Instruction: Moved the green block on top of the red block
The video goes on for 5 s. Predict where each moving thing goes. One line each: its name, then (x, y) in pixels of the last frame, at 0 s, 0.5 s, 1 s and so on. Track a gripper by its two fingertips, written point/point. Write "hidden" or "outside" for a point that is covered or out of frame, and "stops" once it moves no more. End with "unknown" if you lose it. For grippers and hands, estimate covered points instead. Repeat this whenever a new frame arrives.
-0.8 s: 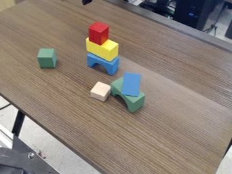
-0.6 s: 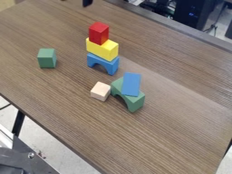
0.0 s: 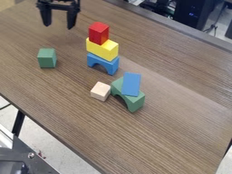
green cube: (47, 58) (46, 58) (43, 57) (39, 55) (35, 51) (30, 46) hidden hidden hidden (99, 1) (99, 12)
black robot gripper: (47, 25)/(70, 29) (32, 38)/(56, 40) (25, 44)/(50, 47) (17, 51)/(44, 54) (16, 49)/(39, 52) (16, 45)/(34, 46) outside outside outside outside (86, 8)/(100, 15)

